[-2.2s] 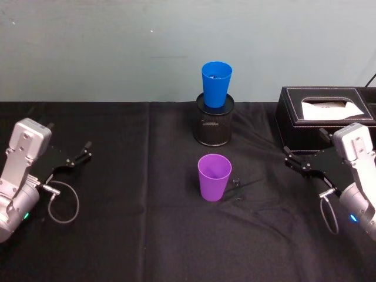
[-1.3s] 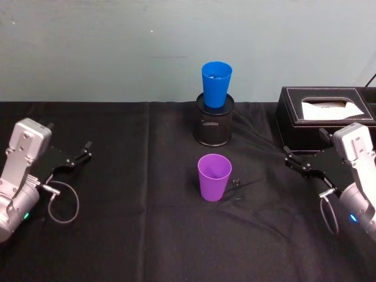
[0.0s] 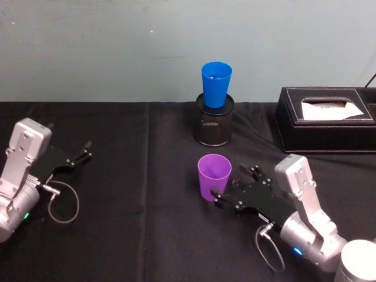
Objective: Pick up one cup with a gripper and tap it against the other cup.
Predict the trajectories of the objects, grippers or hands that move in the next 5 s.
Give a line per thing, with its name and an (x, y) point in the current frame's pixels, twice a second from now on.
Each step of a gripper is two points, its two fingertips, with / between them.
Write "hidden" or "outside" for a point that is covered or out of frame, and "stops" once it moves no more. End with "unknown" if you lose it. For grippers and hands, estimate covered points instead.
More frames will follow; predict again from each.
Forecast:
purple plastic cup: (214, 177) (212, 174) (211, 171) (214, 161) (221, 146) (224, 141) stops
robot's right gripper: (212, 189)/(240, 166) (195, 175)/(223, 156) (193, 170)/(215, 157) (202, 141)/(224, 128) (205, 134)/(227, 121) stops

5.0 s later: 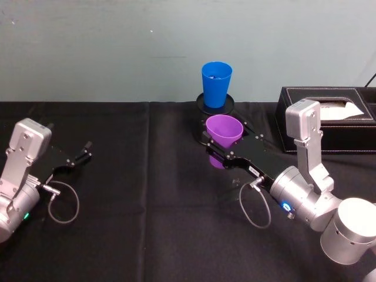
purple plastic cup: (224, 141) (224, 141) (224, 141) (224, 141) (224, 139) (223, 134) (224, 126) (228, 104) (222, 104) stops
robot's right gripper: (204, 135)/(227, 122) (204, 135)/(227, 122) (204, 135)/(227, 122) (204, 135)/(227, 122) (204, 135)/(227, 122) (204, 135)/(227, 122) (206, 117)/(229, 106) (210, 96)/(232, 88) (205, 95)/(227, 89) stops

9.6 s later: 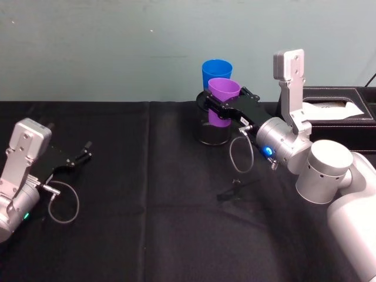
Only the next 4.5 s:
purple plastic cup: (223, 102) (223, 102) (223, 102) (223, 102) (223, 102) (223, 104) (222, 129) (219, 160) (219, 170) (220, 170)
robot's right gripper: (206, 93)/(228, 87) (206, 93)/(228, 87) (206, 93)/(228, 87) (206, 93)/(228, 87) (206, 93)/(228, 87) (206, 93)/(228, 87) (205, 124)/(228, 114) (200, 162)/(222, 152) (203, 155)/(236, 141) (274, 149)/(314, 142)

